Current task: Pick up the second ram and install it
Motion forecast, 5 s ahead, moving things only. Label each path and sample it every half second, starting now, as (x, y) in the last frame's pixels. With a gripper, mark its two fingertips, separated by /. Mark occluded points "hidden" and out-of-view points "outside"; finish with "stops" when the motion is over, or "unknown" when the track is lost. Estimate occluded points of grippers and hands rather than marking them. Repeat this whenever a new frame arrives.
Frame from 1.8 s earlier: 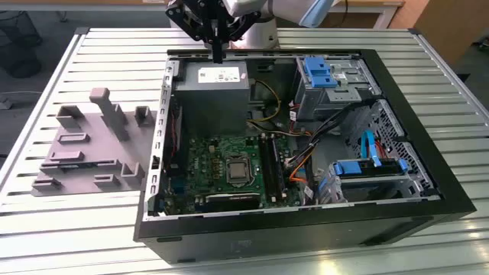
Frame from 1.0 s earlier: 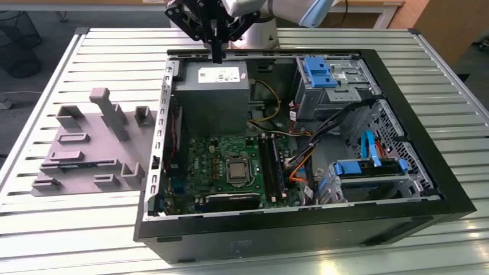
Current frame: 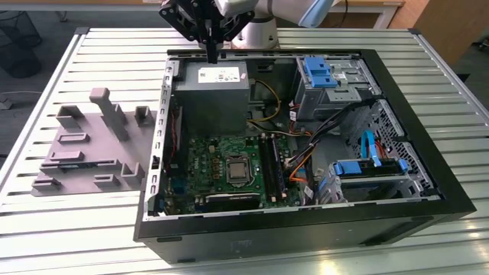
gripper: (213, 69)/(213, 69) (210, 69)/(210, 69) (206, 69)/(206, 69) (202, 70)/(202, 70) (197, 70)/(197, 70) (192, 70)/(191, 70) (186, 70)/(186, 70) (183, 70)/(182, 70) (180, 71)/(180, 71) (177, 71)/(177, 71) (175, 71)/(174, 71)

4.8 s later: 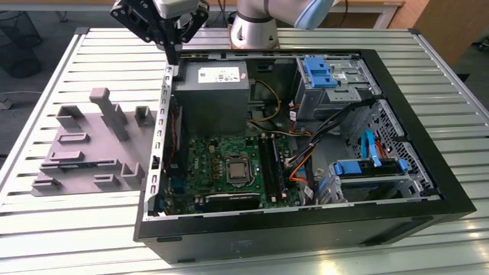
gripper: (176, 71)/(175, 71) (173, 71)/(173, 71) (171, 71)/(170, 71) (168, 72)/(168, 72) (166, 72)/(165, 72) (164, 72)/(163, 72) (161, 72)/(161, 72) (158, 73)/(158, 73) (151, 74)/(150, 74) (144, 79)/(143, 79) (134, 81)/(134, 81)

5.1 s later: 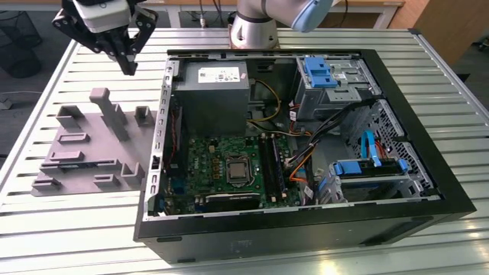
gripper: (133, 82)/(132, 82) (128, 86)/(128, 86) (120, 91)/(120, 91) (109, 92)/(109, 92) (98, 93)/(98, 93) (87, 95)/(87, 95) (77, 96)/(76, 96) (69, 97)/(68, 97) (64, 97)/(63, 97) (59, 97)/(59, 97) (59, 97)/(58, 97)

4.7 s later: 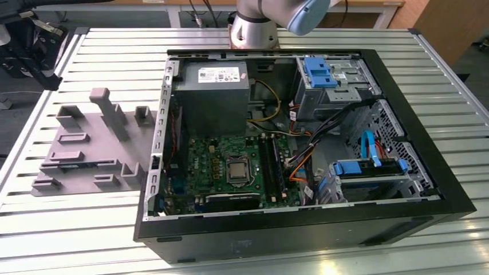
gripper: (59, 97)/(58, 97) (58, 97)/(58, 97) (58, 97)/(58, 97) (58, 97)/(57, 97) (51, 98)/(50, 98) (45, 102)/(44, 102) stops

